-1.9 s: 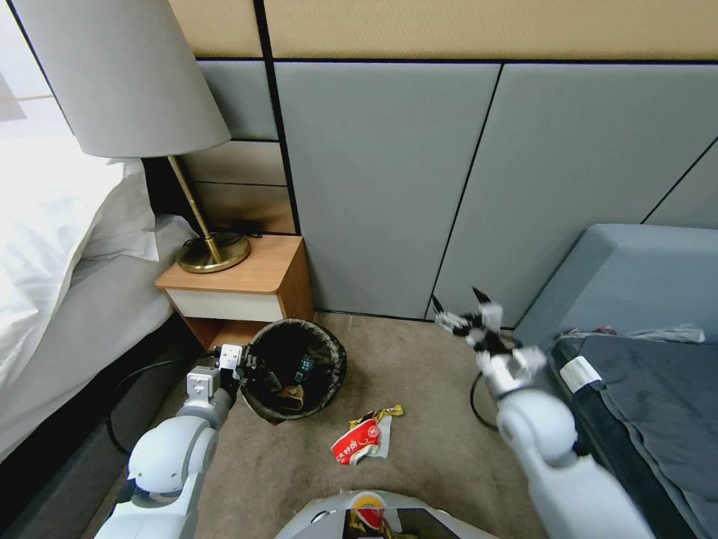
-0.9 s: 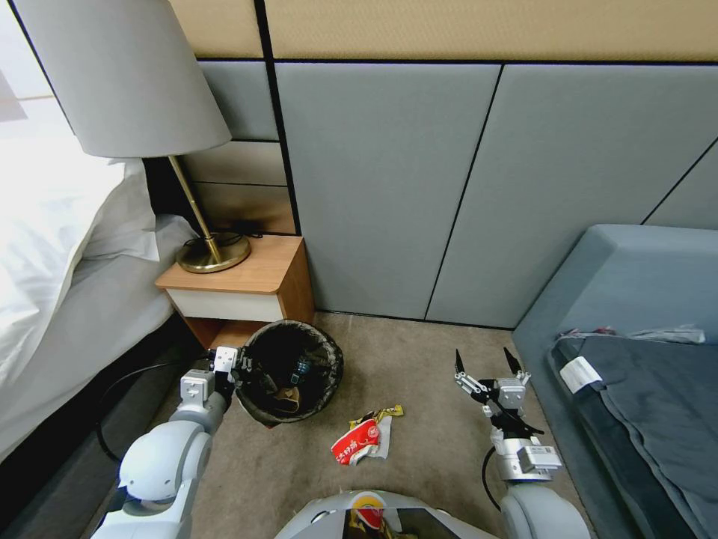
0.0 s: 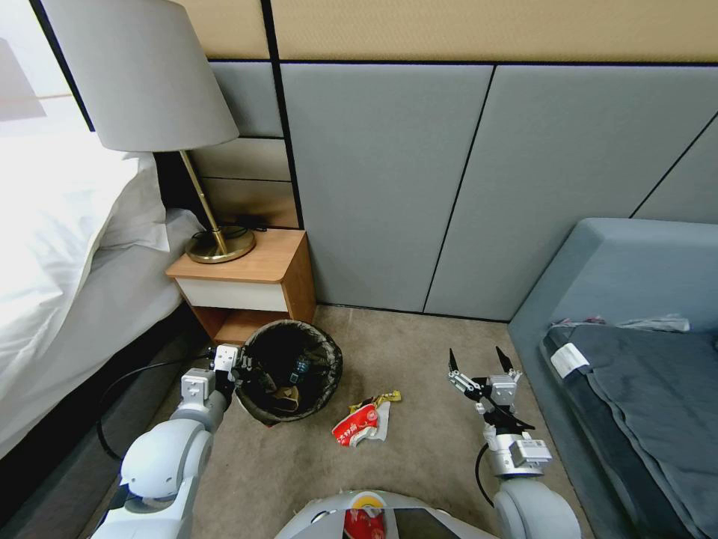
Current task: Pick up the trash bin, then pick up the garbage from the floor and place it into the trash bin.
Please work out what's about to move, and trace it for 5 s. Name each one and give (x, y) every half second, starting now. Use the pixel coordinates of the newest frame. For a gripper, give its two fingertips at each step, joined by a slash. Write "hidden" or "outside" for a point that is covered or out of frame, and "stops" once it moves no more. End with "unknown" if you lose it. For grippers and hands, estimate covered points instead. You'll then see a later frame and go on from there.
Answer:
yellow snack wrapper: (375, 403) (374, 390) (374, 389) (374, 389) (374, 389) (374, 389) (374, 389) (373, 388) (372, 388) (371, 387) (379, 372)
crushed red paper cup: (356, 426) (356, 411) stops
white tissue: (372, 421) (370, 407) stops
robot's left gripper: (251, 347)/(252, 347) (250, 346)/(252, 347) (238, 345)/(240, 346) (237, 342)/(239, 342) stops
robot's right gripper: (494, 349)/(449, 351) (491, 348)/(447, 350) (457, 340)/(422, 347) (423, 341)/(400, 358) (410, 362)/(397, 385) (395, 371)/(385, 395) (388, 373)/(379, 397) (388, 375)/(378, 398) (383, 381)/(377, 394) (381, 389)/(381, 389) (388, 376)/(388, 376)

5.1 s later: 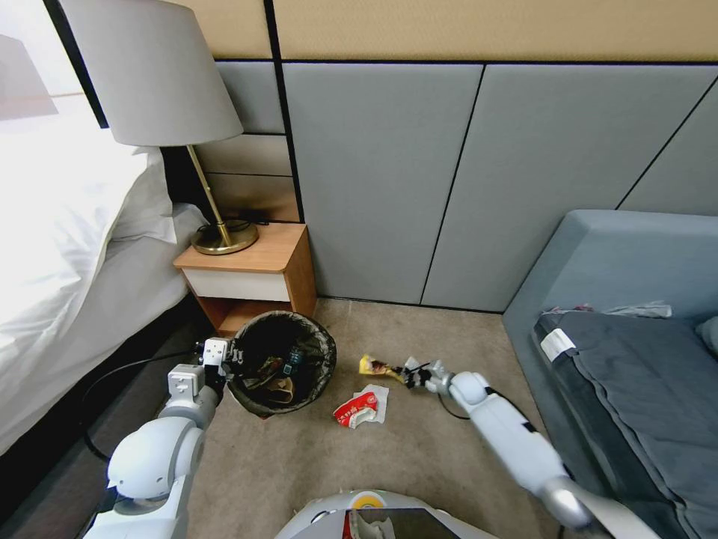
yellow snack wrapper: (380, 369) (393, 316) (363, 279) (342, 311) (320, 343) (302, 370) (297, 372) (296, 370) stops
robot's right gripper: (391, 370)/(391, 370) (407, 320)/(407, 321) (376, 289)/(376, 290) (312, 321)/(312, 322) (309, 347)/(309, 347) (316, 340)/(305, 358) (323, 326)/(299, 360) (356, 294)/(327, 324) (375, 318)/(359, 355) (382, 351)/(374, 384) (383, 368)/(376, 400)

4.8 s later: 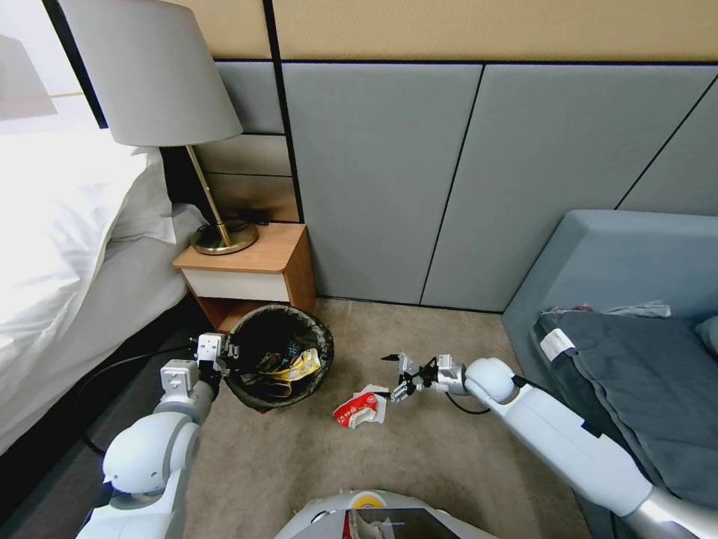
crushed red paper cup: (356, 410) (356, 410) (356, 410) (356, 410) (356, 410) (353, 405) (353, 401) (365, 379) (386, 350) (384, 318) (359, 299)
robot's right gripper: (382, 362)/(374, 394) (382, 377)/(375, 408) (380, 386)/(373, 416) (377, 388)/(369, 416) (366, 390)/(359, 418) (362, 397)/(357, 414) (357, 406)/(356, 407) (374, 379)/(373, 379) (393, 360)/(393, 360) (407, 325)/(407, 325) (363, 304)/(363, 304)

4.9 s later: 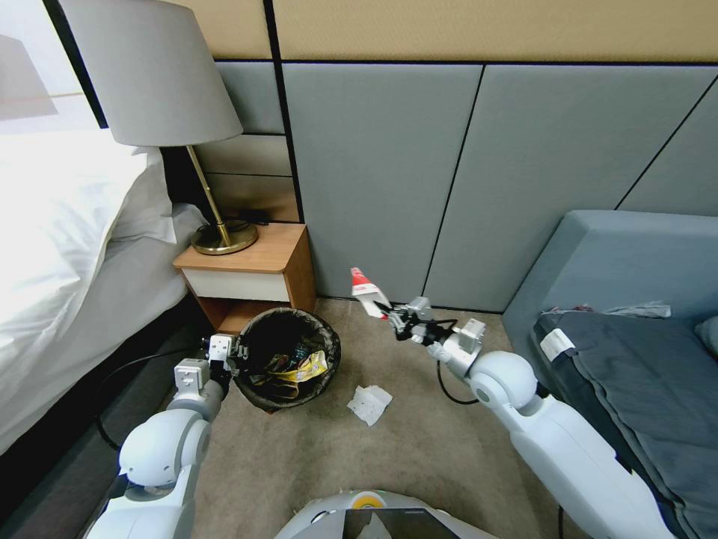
crushed red paper cup: (370, 294) (315, 316) (294, 346) (297, 364) (289, 373) (279, 380) (275, 379) stops
robot's right gripper: (371, 303)/(371, 303) (316, 325)/(316, 325) (302, 355)/(302, 355) (306, 355)/(300, 362) (309, 340)/(286, 365) (327, 301)/(294, 329) (391, 278)/(357, 296) (424, 321)/(395, 333) (415, 369)/(391, 383) (412, 384)/(390, 399) (394, 380)/(373, 397)

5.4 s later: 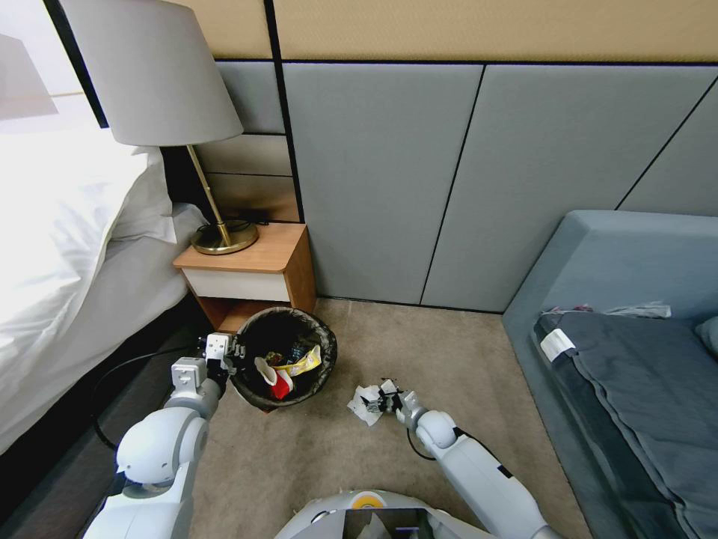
white tissue: (369, 404) (369, 404) (369, 404) (369, 404) (369, 404) (368, 403) (371, 393) (378, 371) (385, 349) (389, 310) (347, 296)
robot's right gripper: (379, 383)/(358, 400) (378, 391)/(357, 408) (379, 395)/(359, 412) (379, 398)/(360, 414) (381, 401)/(363, 416) (379, 403)/(364, 415) (375, 401)/(369, 406) (374, 394)/(374, 394) (389, 352)/(389, 352) (397, 307)/(397, 307) (351, 294)/(351, 295)

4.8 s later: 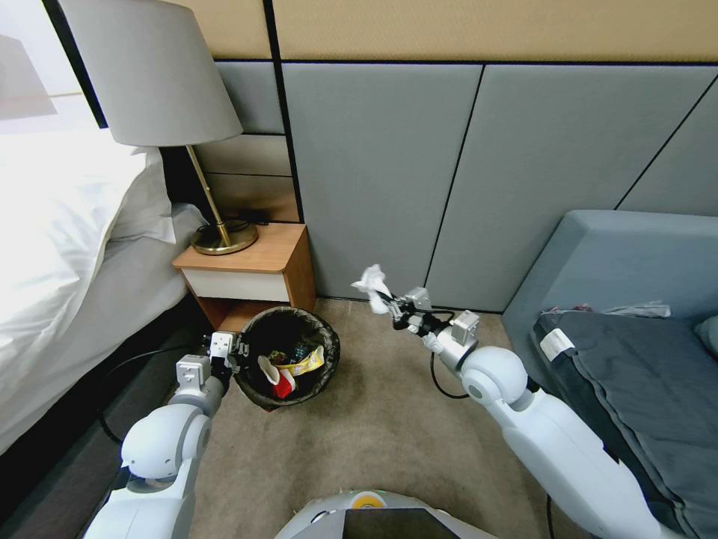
white tissue: (372, 287) (310, 310) (289, 347) (289, 360) (294, 370) (296, 375) (296, 376) (295, 378) (294, 380) stops
robot's right gripper: (374, 293)/(374, 293) (315, 315)/(315, 315) (291, 356)/(291, 356) (295, 349)/(284, 361) (301, 340)/(274, 370) (304, 327)/(272, 360) (344, 276)/(309, 298) (443, 275)/(405, 285) (482, 331)/(439, 334) (486, 332)/(443, 334) (476, 331)/(434, 333)

